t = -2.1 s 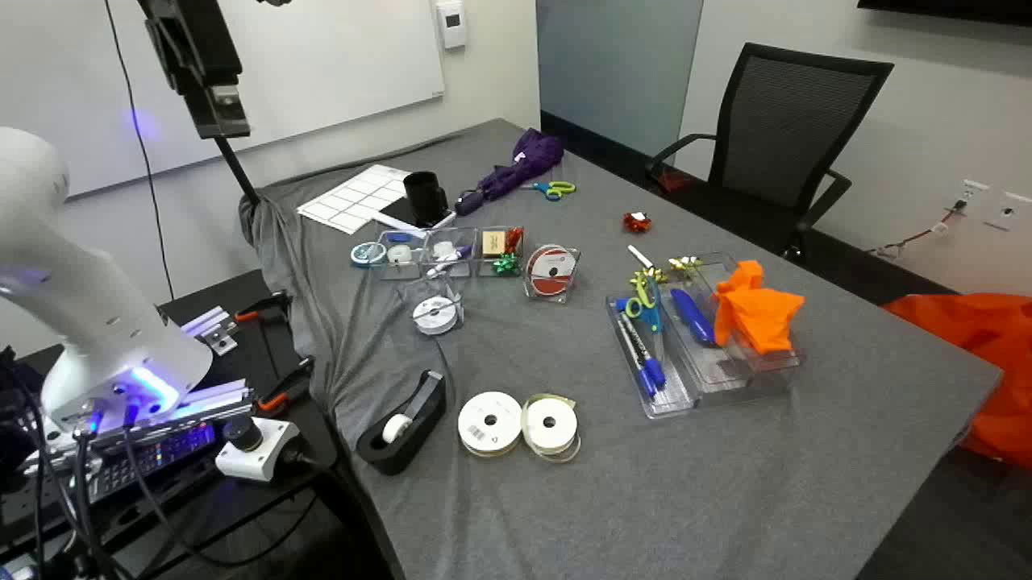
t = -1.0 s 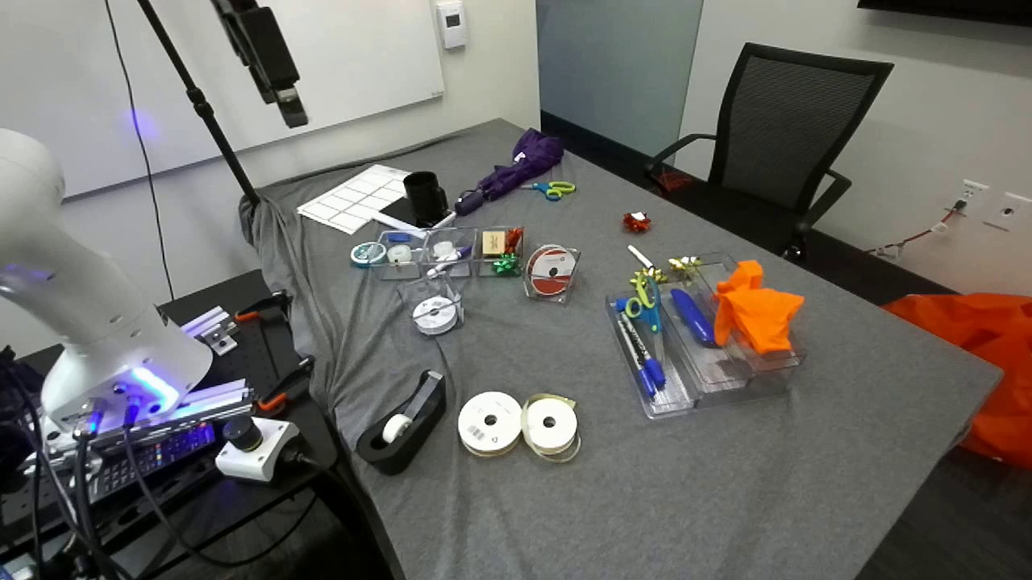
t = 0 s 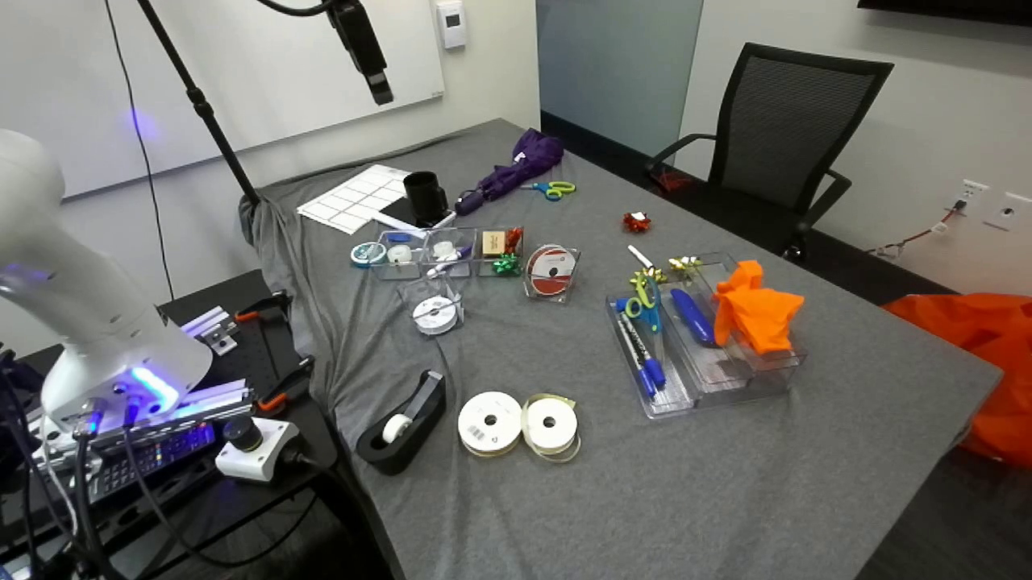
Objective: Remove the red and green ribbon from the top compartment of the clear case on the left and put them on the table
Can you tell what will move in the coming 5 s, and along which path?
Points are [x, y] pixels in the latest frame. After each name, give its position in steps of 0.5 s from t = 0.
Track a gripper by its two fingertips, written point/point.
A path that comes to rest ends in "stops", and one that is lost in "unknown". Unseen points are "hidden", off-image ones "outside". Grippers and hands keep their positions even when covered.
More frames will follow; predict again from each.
red ribbon bow: [513, 238] [513, 238] [513, 238] [513, 238] [513, 238] [513, 238] [513, 238] [513, 238] [512, 239] [511, 240] [510, 217]
gripper: [387, 98]/[367, 69] [451, 117]/[444, 88] [497, 169]/[496, 143] [517, 201]/[514, 180] [520, 202]/[516, 180] [507, 226]/[503, 202] [511, 240]/[507, 214] [513, 251]/[511, 237] [518, 249]/[514, 229] [517, 248]/[514, 232] [515, 239]/[515, 239]

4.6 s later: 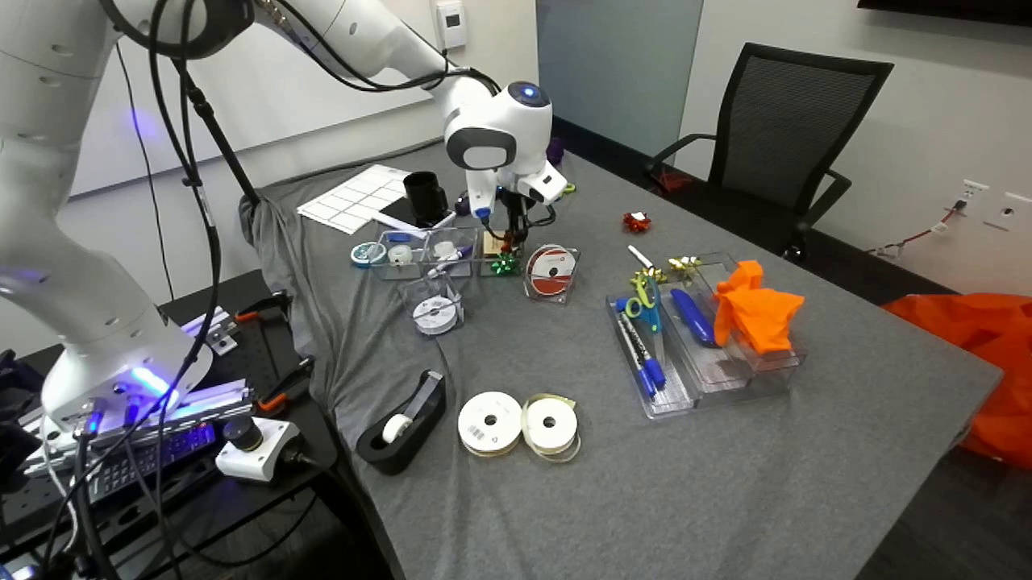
red ribbon bow: [511, 240] [510, 211] [508, 183] [569, 174] [618, 189] [633, 216] [629, 238] [627, 246] stops
gripper: [517, 246]/[514, 234] [514, 237]/[514, 236] [510, 185]/[510, 184] [569, 149]/[569, 148] [622, 187]/[623, 187] [631, 212]/[638, 200] [620, 219]/[637, 191] [592, 214]/[602, 183] [556, 210]/[559, 182] [520, 233]/[521, 209] [506, 237]/[504, 214]

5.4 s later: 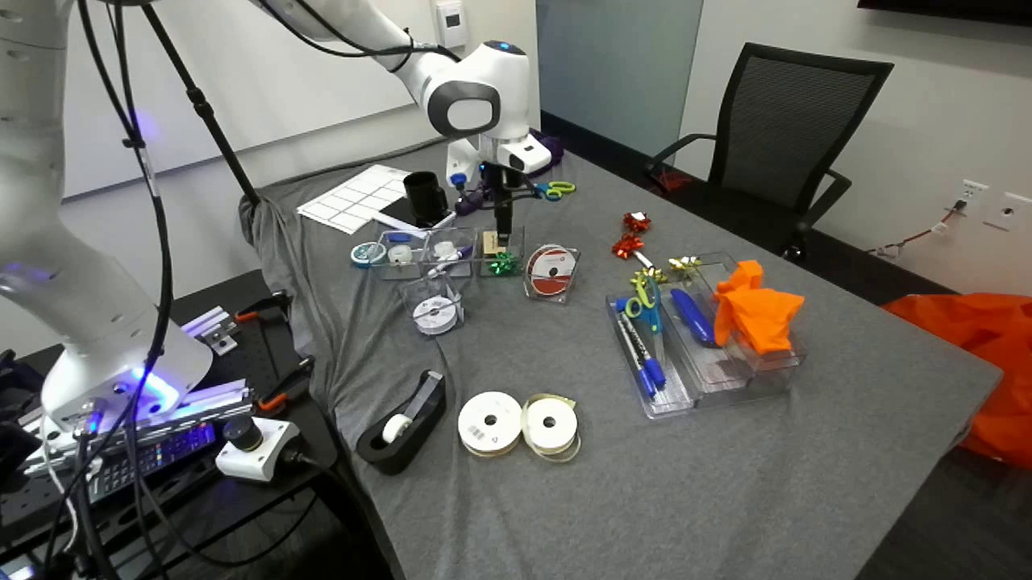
gripper: [505, 244]/[502, 221] [505, 257]/[503, 236] [509, 248]/[508, 240] [508, 245]/[508, 245] [502, 243]/[502, 243] [495, 236]/[495, 236] [501, 231]/[501, 230] [510, 239]/[510, 238] [510, 252]/[513, 238] [511, 253]/[513, 244] [512, 251]/[512, 251]

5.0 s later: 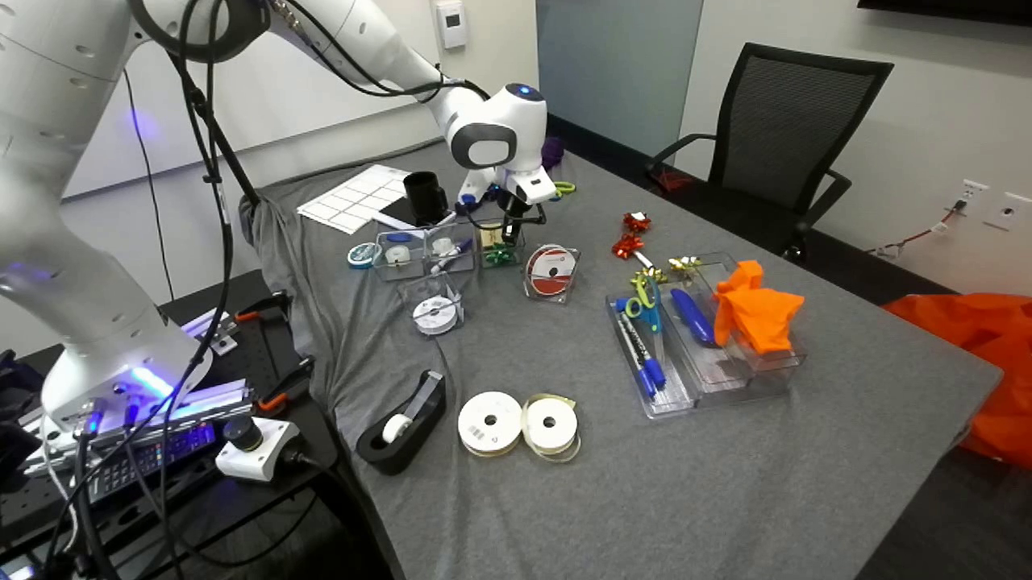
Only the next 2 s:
green ribbon bow: [497, 255] [497, 222] [497, 190] [549, 159] [587, 182]
gripper: [512, 251]/[512, 251] [505, 235]/[506, 234] [510, 187]/[510, 186] [564, 155]/[564, 155] [596, 182]/[596, 182]

